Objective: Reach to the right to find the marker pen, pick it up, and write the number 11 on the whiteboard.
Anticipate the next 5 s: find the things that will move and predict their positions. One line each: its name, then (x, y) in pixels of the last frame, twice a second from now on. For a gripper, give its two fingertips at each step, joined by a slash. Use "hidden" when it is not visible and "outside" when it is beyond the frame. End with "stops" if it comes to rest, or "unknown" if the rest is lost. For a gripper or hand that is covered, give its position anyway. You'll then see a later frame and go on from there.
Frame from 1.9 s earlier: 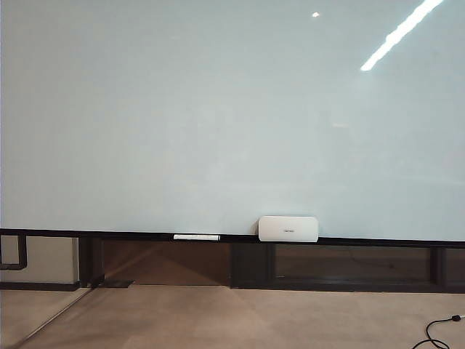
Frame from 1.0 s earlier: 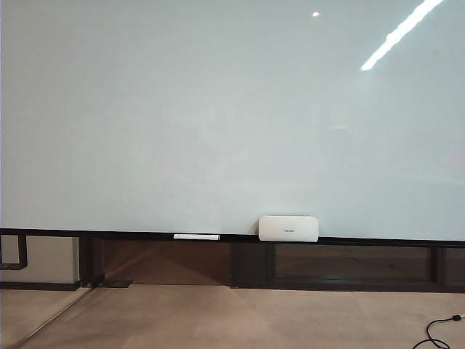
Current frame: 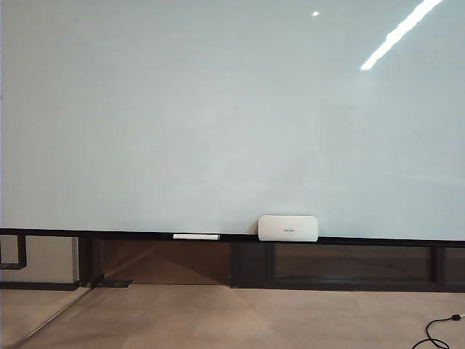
robot's left gripper: (17, 96)/(17, 96) (51, 91)/(51, 91) (66, 81)/(66, 81) (78, 99)/(78, 99) (109, 103)/(109, 103) (119, 104)/(119, 104) (126, 125)/(126, 125) stops

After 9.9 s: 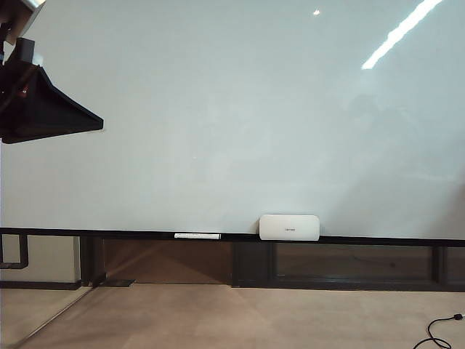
white marker pen: hidden hidden hidden hidden hidden hidden hidden hidden (292, 41) (265, 30) (238, 6)
robot's left gripper: (121, 128)/(121, 128) (121, 128)/(121, 128) (121, 128)/(121, 128) (121, 127)/(121, 127) (124, 126)/(124, 126) (135, 114)/(135, 114) (147, 92)/(147, 92) (133, 50)/(133, 50) outside outside outside
robot's right gripper: outside outside outside outside outside outside outside outside (305, 44)/(311, 46) (258, 17)/(263, 20) outside/(249, 2)

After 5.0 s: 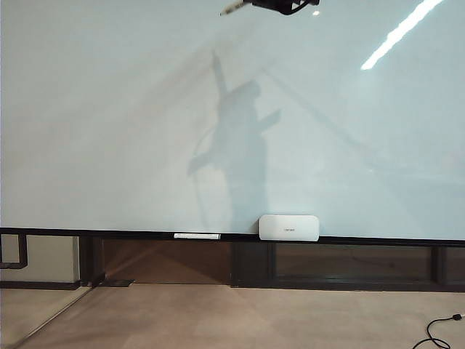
white marker pen: (238, 5) (240, 10) (240, 12) (239, 21) (230, 56) (231, 68) (244, 26) (253, 3) (267, 4) stops
robot's right gripper: outside outside (245, 3)/(250, 5) (244, 15)/(250, 17) (238, 52)/(243, 53) (235, 72)/(241, 74) (245, 0)/(251, 2) outside outside outside outside

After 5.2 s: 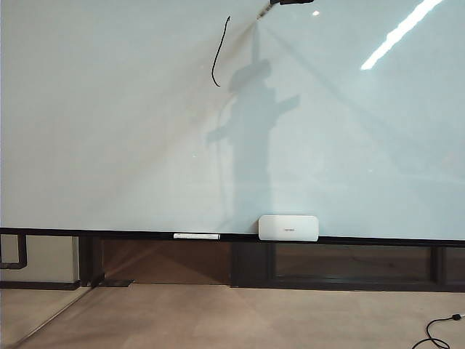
white marker pen: (269, 8) (270, 12) (263, 37) (256, 54) (253, 25) (267, 3) hidden hidden hidden hidden hidden
robot's right gripper: outside/(277, 0) (274, 3)/(280, 4) (271, 25)/(277, 26) (263, 76)/(269, 77) (258, 21)/(264, 21) outside outside outside stops

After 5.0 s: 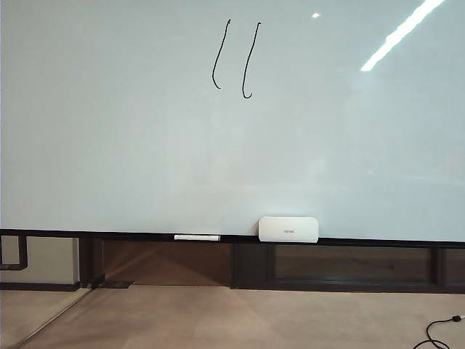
white marker pen: hidden hidden hidden hidden hidden hidden (462, 123) (463, 147) (462, 141) stops

